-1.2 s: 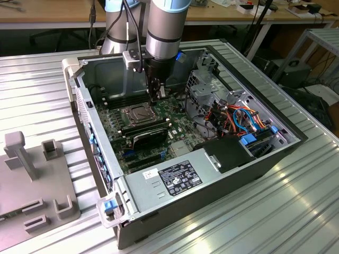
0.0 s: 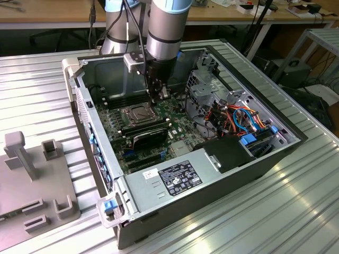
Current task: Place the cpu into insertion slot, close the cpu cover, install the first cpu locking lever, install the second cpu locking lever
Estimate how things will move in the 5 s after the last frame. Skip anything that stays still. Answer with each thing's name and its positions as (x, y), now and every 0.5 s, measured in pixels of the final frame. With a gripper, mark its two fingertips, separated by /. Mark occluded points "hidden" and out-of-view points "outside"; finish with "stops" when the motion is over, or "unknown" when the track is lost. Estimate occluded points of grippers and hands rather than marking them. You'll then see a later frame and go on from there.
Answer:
gripper: (153, 105)/(153, 105) (153, 106)/(153, 106) (153, 106)/(153, 106) (154, 107)/(154, 107) (155, 109)/(156, 109) (156, 110)/(156, 110) (157, 111)/(157, 111) (157, 113)/(158, 113) (158, 115)/(158, 115) stops

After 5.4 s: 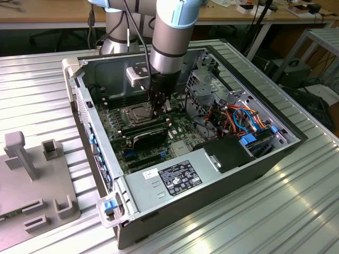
metal cpu locking lever: (155, 112) (154, 113) (153, 113) (151, 114) (150, 115) (148, 116) (147, 117) (145, 118) (145, 119) stops
gripper: (154, 116)/(154, 116) (153, 117)/(153, 117) (152, 115)/(152, 115) (149, 115)/(150, 116) (145, 116)/(145, 116) (141, 117)/(141, 117) (137, 118)/(137, 118) (135, 118)/(135, 119) (133, 119)/(133, 119) stops

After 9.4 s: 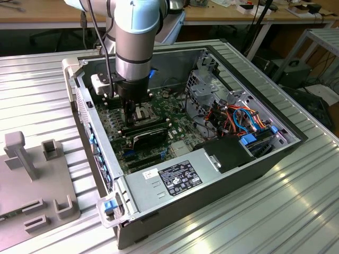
gripper: (129, 124)/(130, 124) (128, 123)/(129, 123) (128, 123)/(129, 123) (129, 118)/(129, 119) (129, 114)/(130, 114) (130, 110)/(130, 110) (131, 108)/(131, 108) (132, 108)/(132, 108) (135, 107)/(135, 107) (137, 109)/(137, 109) (141, 110)/(141, 110)

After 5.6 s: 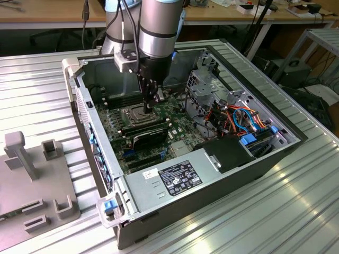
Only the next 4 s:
gripper: (147, 111)/(147, 111) (150, 113)/(150, 113) (148, 116)/(148, 116) (143, 119)/(143, 119) (139, 120)/(139, 121) (135, 121)/(135, 121) (133, 122)/(133, 122) stops

